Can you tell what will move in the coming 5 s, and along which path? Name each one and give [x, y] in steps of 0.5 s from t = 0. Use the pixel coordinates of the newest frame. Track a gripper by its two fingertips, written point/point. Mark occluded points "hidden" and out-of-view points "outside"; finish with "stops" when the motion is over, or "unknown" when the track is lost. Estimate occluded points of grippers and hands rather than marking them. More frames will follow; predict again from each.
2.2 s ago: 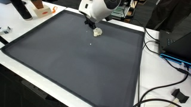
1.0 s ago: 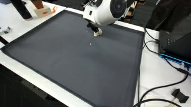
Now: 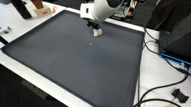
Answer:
thin wooden stick: [98, 30] [97, 27] [96, 25] [96, 23] [96, 23] [97, 25] [98, 26] [98, 27] [98, 28] stops
gripper: [88, 24]/[89, 25] [91, 23]/[92, 24] [93, 22]/[95, 22] [95, 20]/[97, 20] [95, 19]/[96, 19] [95, 22]/[97, 22] [96, 23]/[98, 24] [96, 24]/[98, 24] [96, 25]/[98, 25] [96, 26]/[98, 26] [96, 27]/[98, 27]

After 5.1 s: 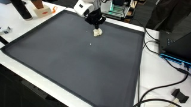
thin wooden stick: [97, 29] [97, 30] [97, 30] [97, 30] [98, 27] [98, 21] [97, 18] [96, 18] [90, 21] [87, 21] [87, 20]
gripper: [96, 27]/[97, 27] [96, 28]/[97, 28] [96, 28]/[97, 28] [96, 28]/[98, 28] [96, 24]/[98, 24] [96, 17]/[98, 17] [96, 13]/[98, 13] [95, 13]/[97, 13] [88, 18]/[90, 18] [86, 17]/[87, 18] [87, 16]/[88, 18]

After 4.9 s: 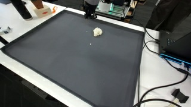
thin wooden stick: [87, 20] [89, 21] [91, 24] [93, 27] [92, 29] [92, 31] [93, 31] [94, 30] [94, 28] [92, 25] [91, 24]
gripper: [86, 16]/[87, 18] [88, 17]/[88, 19] [87, 18]/[88, 20] [86, 19]/[87, 21] [85, 21]/[86, 22] [85, 22]/[85, 23] [85, 22]/[85, 24] [84, 22]/[85, 24] [85, 21]/[86, 23] [88, 20]/[89, 21] [89, 20]/[90, 21]

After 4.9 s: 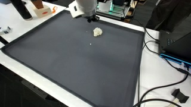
thin wooden stick: [90, 24] [92, 25] [95, 26] [99, 27] [102, 29] [104, 31] [104, 32] stops
gripper: [89, 20]/[90, 21] [90, 21]/[91, 22] [94, 22]/[95, 22] [97, 24]/[98, 24] [100, 27]/[101, 27] [101, 28]/[103, 28] [102, 29]/[103, 29] stops

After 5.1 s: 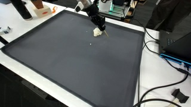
thin wooden stick: [105, 32] [105, 30] [102, 26] [99, 19] [98, 15] [98, 14] [98, 16] [98, 20] [98, 23] [98, 25] [98, 26]
gripper: [103, 30]/[104, 30] [102, 27]/[103, 27] [99, 22]/[100, 22] [97, 15]/[98, 15] [96, 10]/[98, 10] [96, 9]/[98, 9] [96, 13]/[97, 13] [97, 17]/[98, 17] [96, 20]/[98, 20] [96, 22]/[98, 22] [97, 23]/[98, 23]

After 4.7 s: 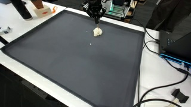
thin wooden stick: [98, 26] [98, 27] [98, 28] [98, 28] [98, 29] [98, 28] [98, 25] [98, 20] [98, 15] [98, 13] [96, 13]
gripper: [96, 22]/[98, 22] [97, 23]/[98, 23] [96, 24]/[98, 24] [96, 25]/[98, 25] [96, 25]/[98, 25] [97, 25]/[98, 25] [97, 22]/[98, 22] [97, 15]/[99, 16] [97, 10]/[99, 11] [97, 8]/[98, 9] [95, 9]/[97, 9]

